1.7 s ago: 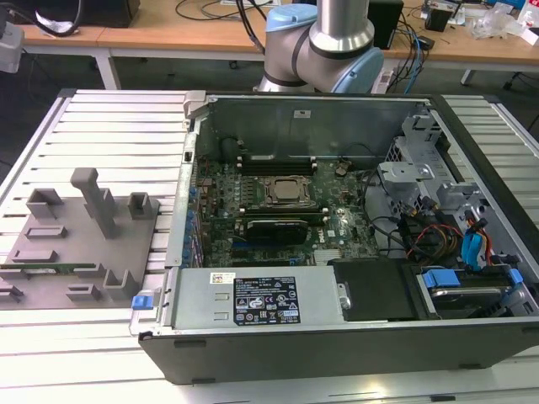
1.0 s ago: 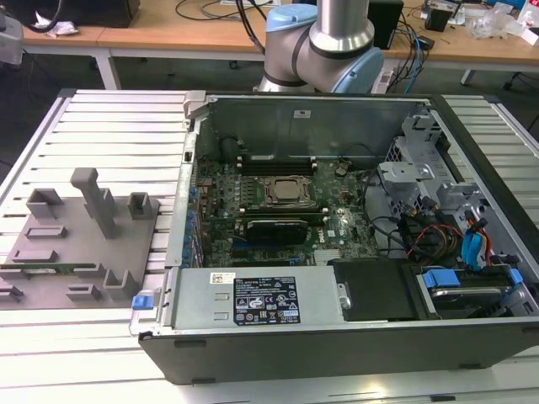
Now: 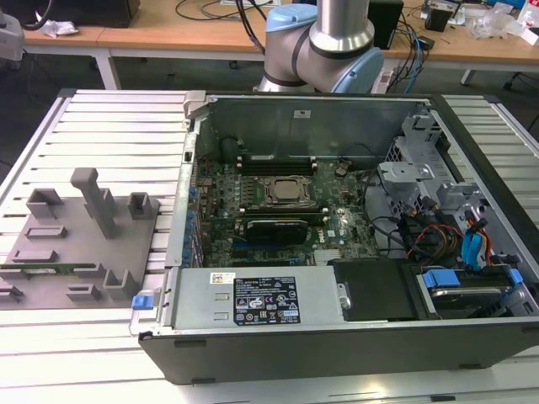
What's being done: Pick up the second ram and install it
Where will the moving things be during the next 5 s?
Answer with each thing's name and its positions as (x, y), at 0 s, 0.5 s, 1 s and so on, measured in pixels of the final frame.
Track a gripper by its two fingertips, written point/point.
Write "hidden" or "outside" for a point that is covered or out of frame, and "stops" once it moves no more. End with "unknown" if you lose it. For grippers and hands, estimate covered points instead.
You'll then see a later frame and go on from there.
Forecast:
robot gripper: outside outside outside (6, 179)/(0, 194) (8, 183)/(2, 198) (10, 186)/(3, 202) (13, 190)/(5, 205) (15, 193)/(7, 209) (18, 197)/(9, 213) (20, 200)/(12, 216) (22, 203)/(14, 218)

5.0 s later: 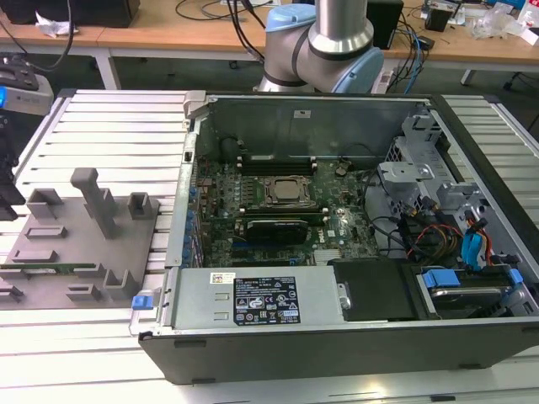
robot gripper: (22, 203)/(14, 218) (25, 207)/(17, 222) (28, 210)/(20, 226) (31, 214)/(23, 230) (33, 218)/(26, 233) (37, 222)/(30, 238) (40, 227)/(33, 242) (43, 231)/(36, 247) (45, 234)/(39, 249) (46, 237)/(40, 251) (48, 240)/(43, 254)

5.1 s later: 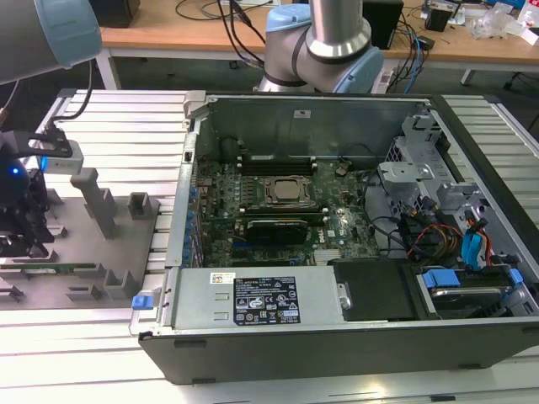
robot gripper: (49, 241)/(43, 255) (51, 247)/(45, 262) (53, 253)/(47, 267) (54, 257)/(49, 271) (55, 260)/(50, 272) (55, 262)/(51, 272) stops

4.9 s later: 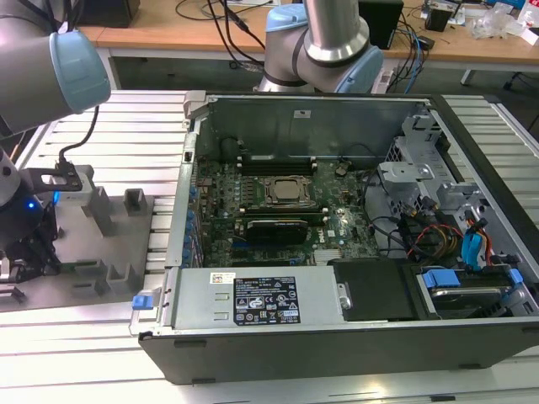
green RAM stick: (49, 268) (49, 268) (48, 266) (45, 261) (42, 256) (39, 251) (35, 246) (31, 239) (26, 232) (21, 225) (17, 220)
robot gripper: (55, 265)/(54, 270) (55, 265)/(54, 270) (53, 263)/(52, 268) (49, 258)/(48, 263) (46, 253)/(44, 259) (42, 248)/(40, 254) (38, 243)/(36, 249) (33, 236)/(31, 242) (28, 230)/(26, 235) (22, 224)/(21, 229) (18, 218)/(17, 223)

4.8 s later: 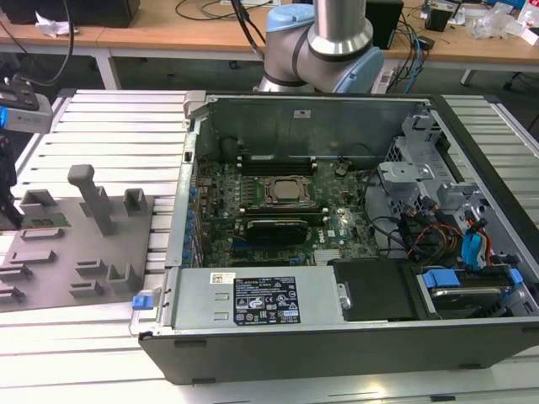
green RAM stick: (19, 221) (16, 217) (13, 213) (10, 205) (4, 192) (2, 185) (1, 177) (1, 169) (0, 161) (0, 150) (0, 138)
robot gripper: (19, 220)/(18, 225) (17, 215)/(15, 221) (13, 211)/(11, 216) (11, 209)/(9, 214) outside outside outside outside outside outside outside

